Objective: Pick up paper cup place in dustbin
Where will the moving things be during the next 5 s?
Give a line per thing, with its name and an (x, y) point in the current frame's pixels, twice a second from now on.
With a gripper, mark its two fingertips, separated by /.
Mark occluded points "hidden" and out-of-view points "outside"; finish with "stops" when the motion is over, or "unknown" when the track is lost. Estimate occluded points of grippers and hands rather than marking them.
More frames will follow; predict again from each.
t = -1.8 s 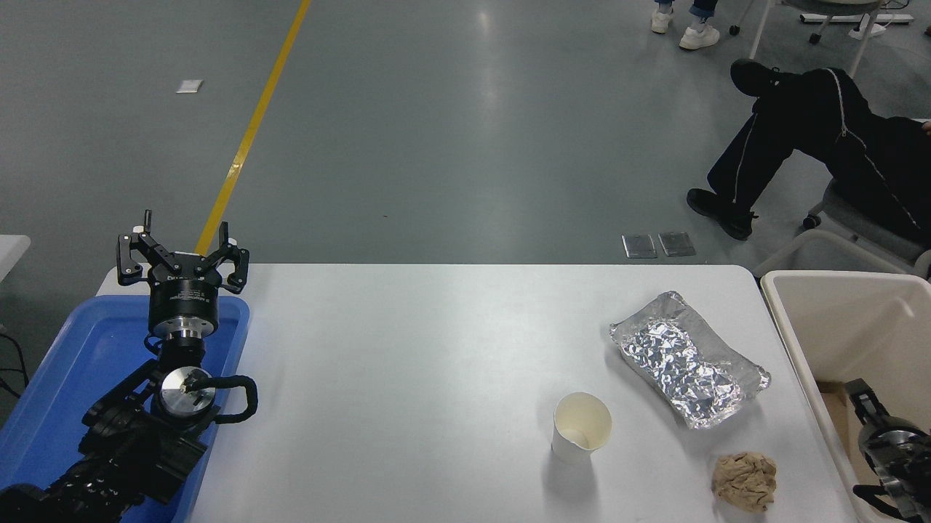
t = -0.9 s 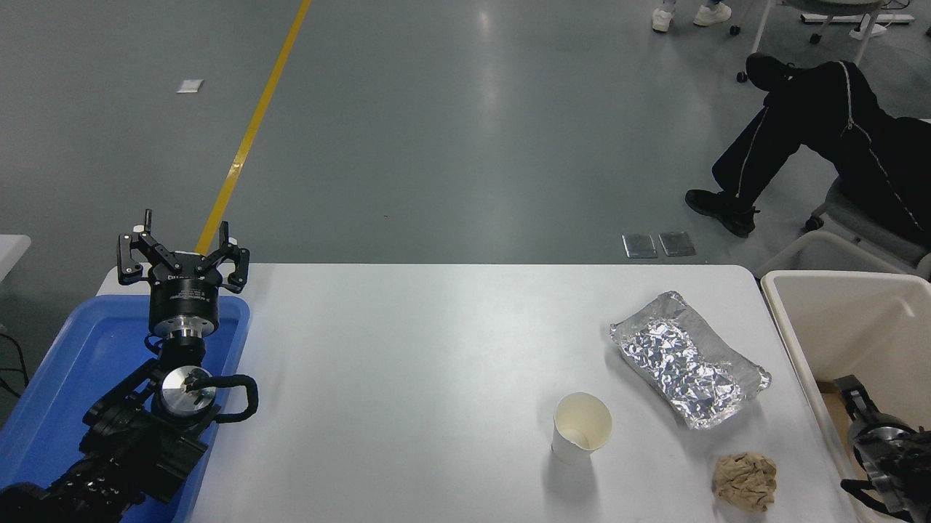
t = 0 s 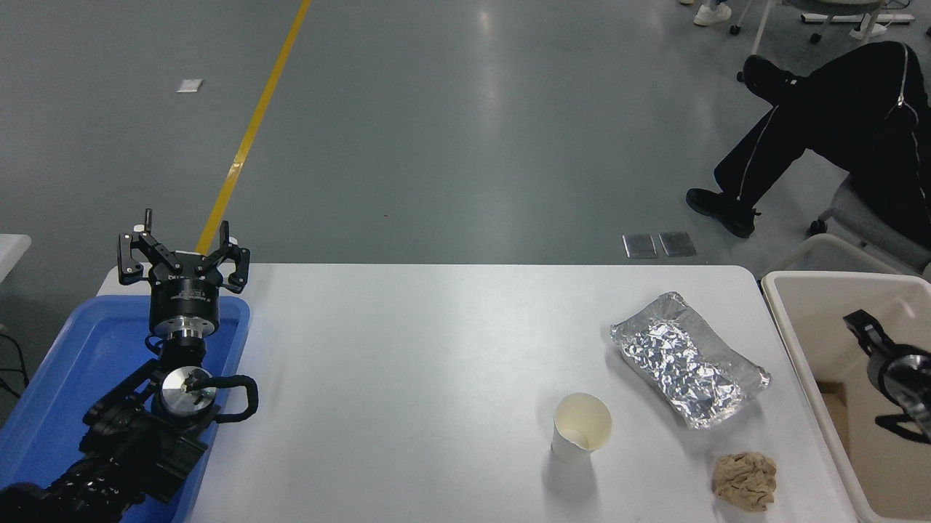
white paper cup: (580, 427) (580, 427) (580, 427) (580, 427) (580, 427) (580, 427) (580, 427) (580, 427) (580, 427) (580, 421) (610, 374)
right gripper: (851, 314)/(870, 362) (745, 262)/(782, 293) (679, 331)/(742, 341) (647, 355)/(725, 357) (643, 345)/(721, 355) (645, 365)/(705, 384) (622, 402)/(670, 425) (595, 419)/(642, 445) (582, 420)/(627, 447) (596, 414)/(600, 426) (633, 373)/(636, 383)

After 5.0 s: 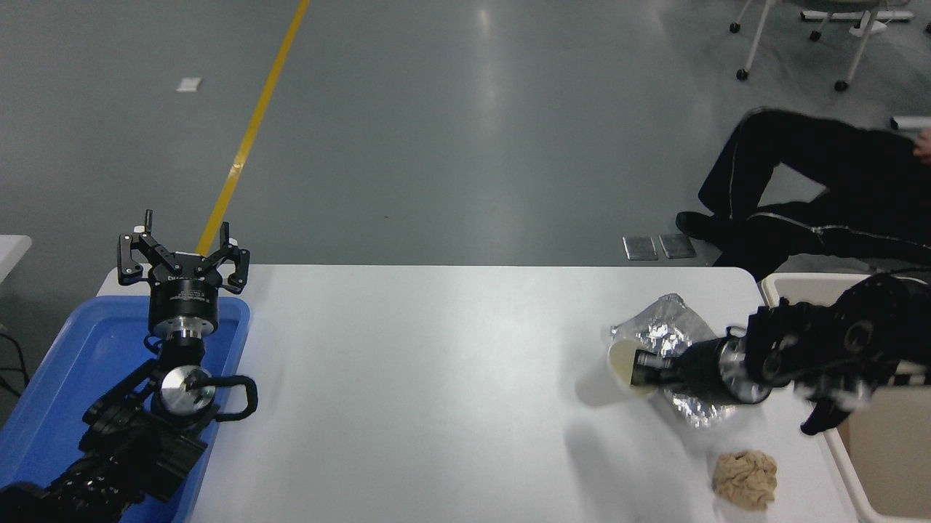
white paper cup: (611, 373) (675, 298) (737, 237) (812, 249) (880, 293) (911, 360) hidden hidden hidden hidden hidden
right gripper: (634, 372)/(637, 382) (707, 291)/(715, 306) (776, 227)/(788, 245) (846, 247)/(848, 260) (905, 292)/(905, 305) (920, 357)/(928, 371) (905, 356)/(928, 391) (871, 327)/(907, 368) (790, 294)/(837, 326) (703, 323)/(767, 348) (698, 323)/(773, 343)

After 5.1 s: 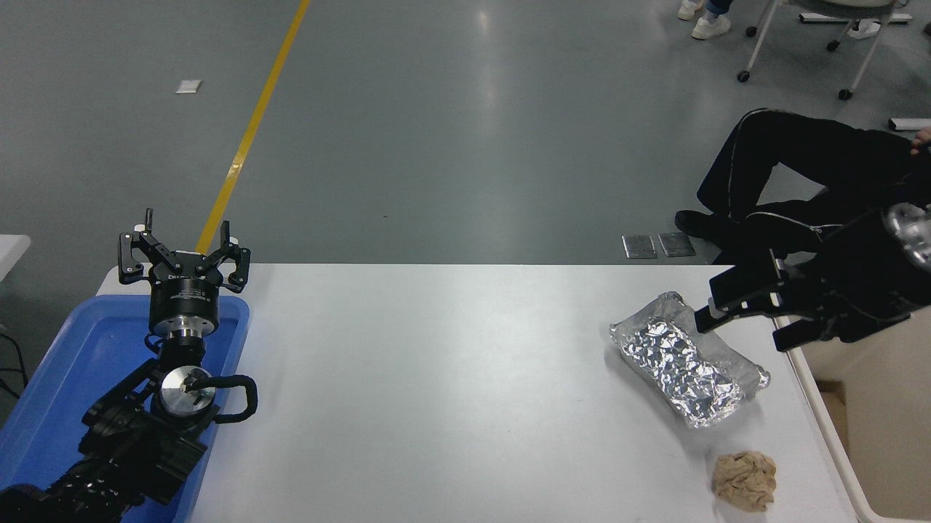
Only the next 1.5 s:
right gripper: (698, 321)/(775, 341) (711, 326)/(786, 352) (732, 338)/(804, 372) (752, 352)/(819, 391)

